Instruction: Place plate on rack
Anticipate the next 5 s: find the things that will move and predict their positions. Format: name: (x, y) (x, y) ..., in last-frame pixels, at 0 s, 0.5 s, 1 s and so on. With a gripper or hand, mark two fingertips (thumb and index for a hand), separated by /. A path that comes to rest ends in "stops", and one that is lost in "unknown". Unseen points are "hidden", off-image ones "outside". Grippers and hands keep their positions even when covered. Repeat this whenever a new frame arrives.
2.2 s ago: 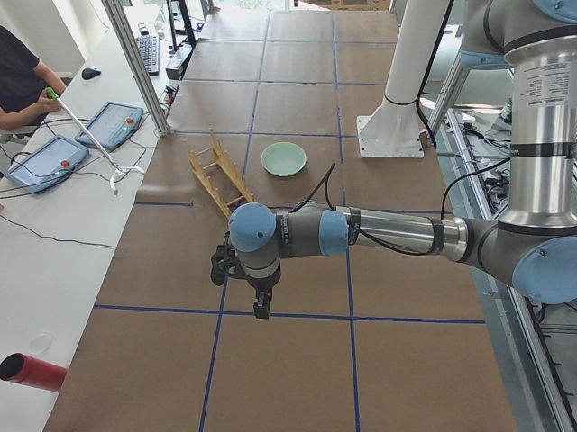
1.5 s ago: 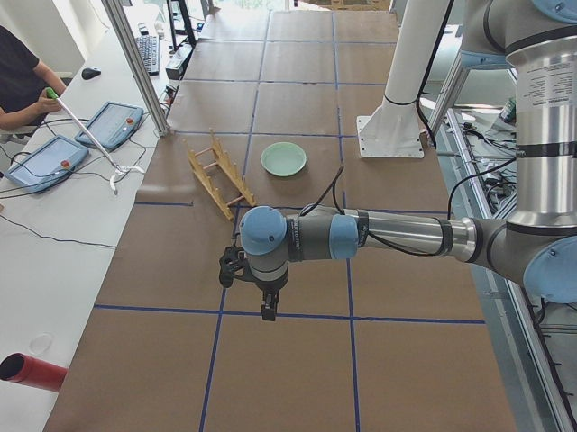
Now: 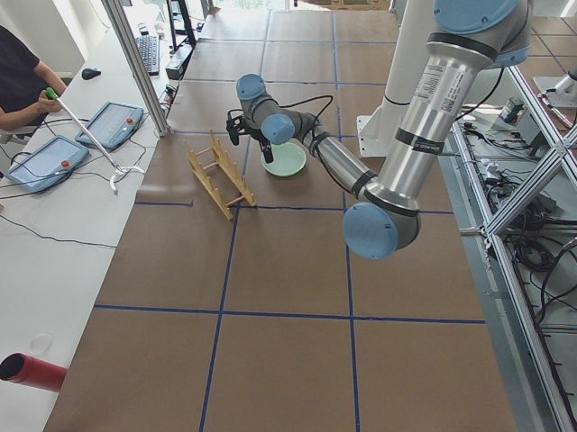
light green plate: (283, 159) (283, 159) (283, 159) (282, 159) (280, 159) (255, 129) (229, 108) (205, 115) (191, 122) (192, 125) (194, 129)
robot gripper: (269, 163)/(270, 159) (272, 157)/(273, 154) (275, 151)/(275, 148) (276, 150)/(276, 147) (275, 146)/(275, 143) (253, 112)/(253, 108) (228, 90)/(228, 87) (203, 102)/(202, 98) (188, 113)/(186, 109) (189, 117)/(187, 113) (191, 120)/(189, 117)
person's hand: (50, 91)/(59, 101) (28, 68)/(34, 76) (6, 45)/(10, 51) (3, 42)/(7, 48) (3, 43)/(6, 49) (3, 42)/(6, 48) (6, 46)/(10, 52) (15, 61)/(20, 70) (32, 85)/(38, 94) (40, 87)/(48, 98) (48, 89)/(57, 102)

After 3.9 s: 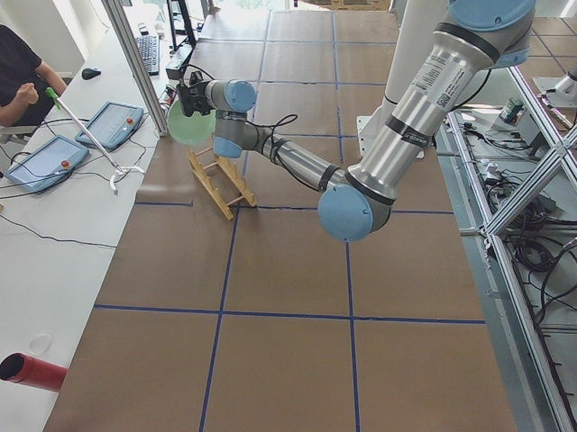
light green plate: (190, 121) (192, 125) (194, 128) (196, 132) (197, 136) (199, 140) stops
robot gripper: (188, 112)/(186, 109) (189, 116)/(187, 113) (190, 120)/(189, 116) (192, 124)/(190, 120) (194, 128)/(192, 125) (196, 132)/(194, 129) (199, 146)/(197, 142) (204, 176)/(202, 172) (209, 240)/(209, 235) (214, 303)/(217, 297) (223, 321)/(225, 315)
person's hand: (31, 85)/(36, 94) (39, 87)/(46, 97) (47, 89)/(56, 101) (50, 90)/(60, 103) stops

